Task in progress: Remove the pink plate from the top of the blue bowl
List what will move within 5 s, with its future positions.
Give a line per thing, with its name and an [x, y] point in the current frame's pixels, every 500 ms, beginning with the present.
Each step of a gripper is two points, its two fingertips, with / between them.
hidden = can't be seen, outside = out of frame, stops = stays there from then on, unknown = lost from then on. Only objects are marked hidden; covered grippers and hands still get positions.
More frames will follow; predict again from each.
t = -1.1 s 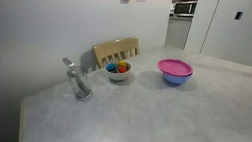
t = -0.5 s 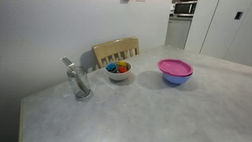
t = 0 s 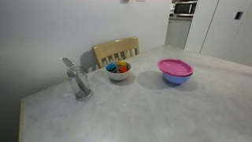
gripper: outside [223, 18]/[234, 17] [210, 22]/[217, 23] [182, 31]/[179, 35] [176, 49]/[171, 54] [176, 59]/[170, 65] [172, 63]/[166, 70] [172, 69]/[165, 76] [172, 70]/[165, 77] [169, 70]/[165, 75] [166, 71]/[165, 72]

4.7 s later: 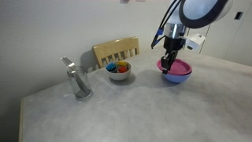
pink plate: [174, 67] [174, 66] [173, 64] [176, 58] [186, 52] [196, 47] [197, 50] [194, 60] [193, 65] stops
gripper: [167, 71]/[165, 73] [166, 71]/[165, 72] [166, 67]/[165, 68] [170, 56]/[169, 57] [181, 51]/[180, 52] [192, 46]/[191, 47] [195, 47]/[195, 48] [190, 62]/[190, 63] [189, 64]/[187, 67] [186, 56]/[184, 60] [195, 45]/[196, 46]

